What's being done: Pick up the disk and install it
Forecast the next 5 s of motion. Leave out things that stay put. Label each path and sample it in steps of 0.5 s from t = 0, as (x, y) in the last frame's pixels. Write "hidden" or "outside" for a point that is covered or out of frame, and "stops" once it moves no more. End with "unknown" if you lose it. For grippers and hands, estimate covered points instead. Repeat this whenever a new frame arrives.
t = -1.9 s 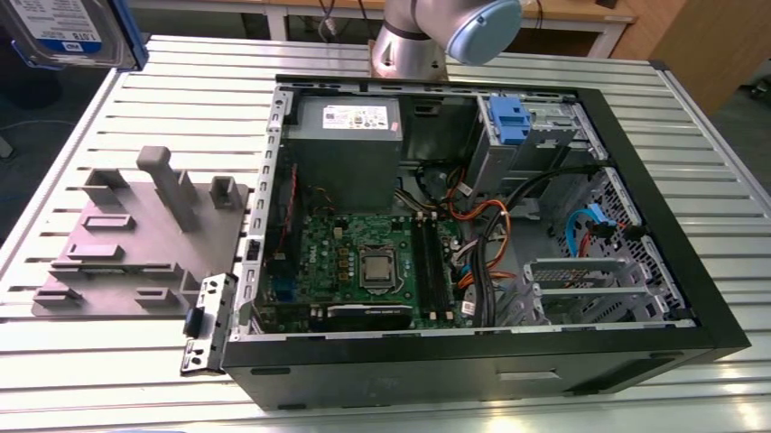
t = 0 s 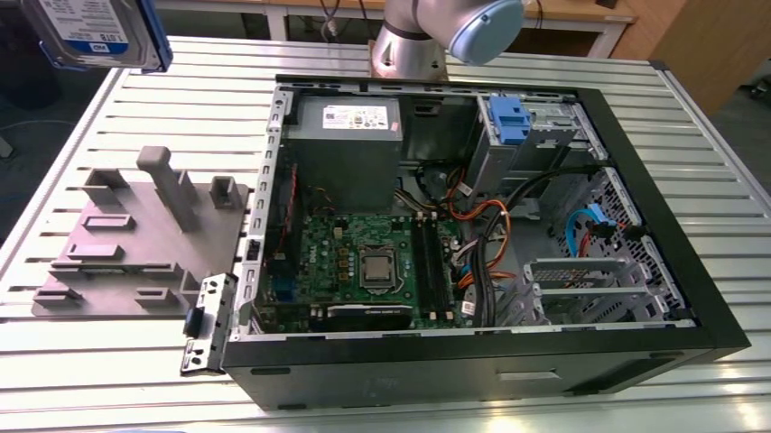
hard disk in blue caddy: (96, 24) (99, 24) (99, 24) (99, 24) (99, 24) (102, 24) (106, 24) (111, 24) (115, 24) (120, 24) (126, 24)

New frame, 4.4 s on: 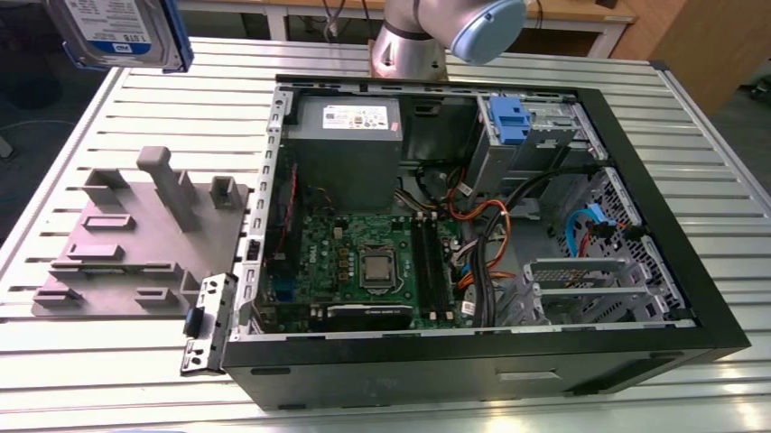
hard disk in blue caddy: (119, 24) (125, 24) (131, 24) (136, 24) (138, 24) (140, 24) (144, 24) (149, 24) (156, 24) (165, 24) (177, 24)

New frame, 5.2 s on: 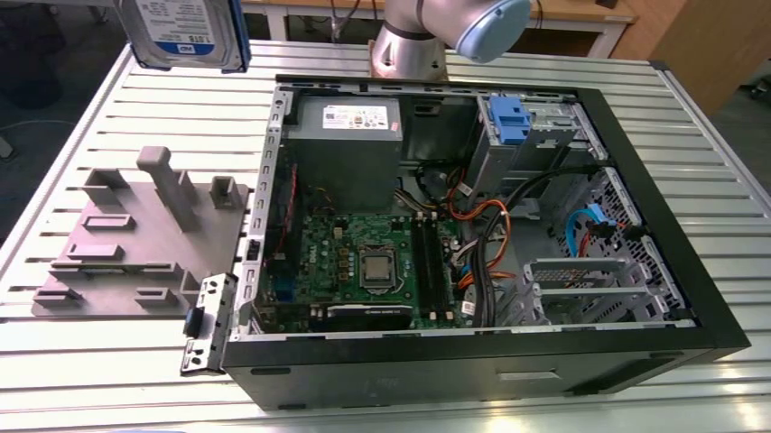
hard disk in blue caddy: (182, 24) (190, 24) (196, 24) (198, 24) (200, 24) (202, 24) (206, 24) (211, 24) (219, 24) (227, 24) (235, 24)

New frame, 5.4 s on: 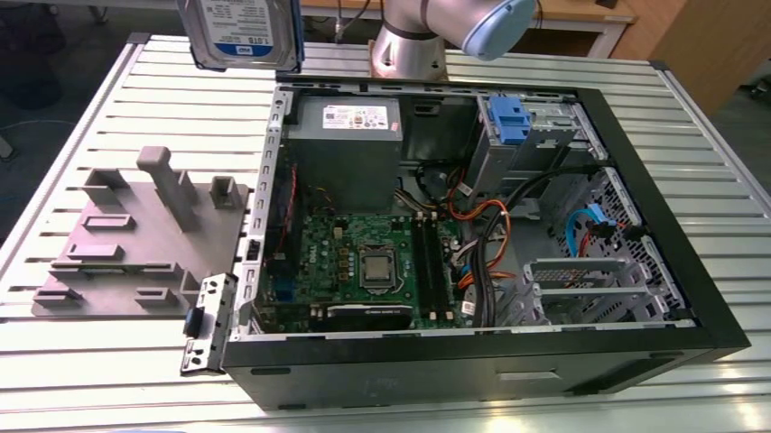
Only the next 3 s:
hard disk in blue caddy: (241, 24) (241, 24) (241, 24) (241, 24) (244, 24) (250, 24) (257, 24)

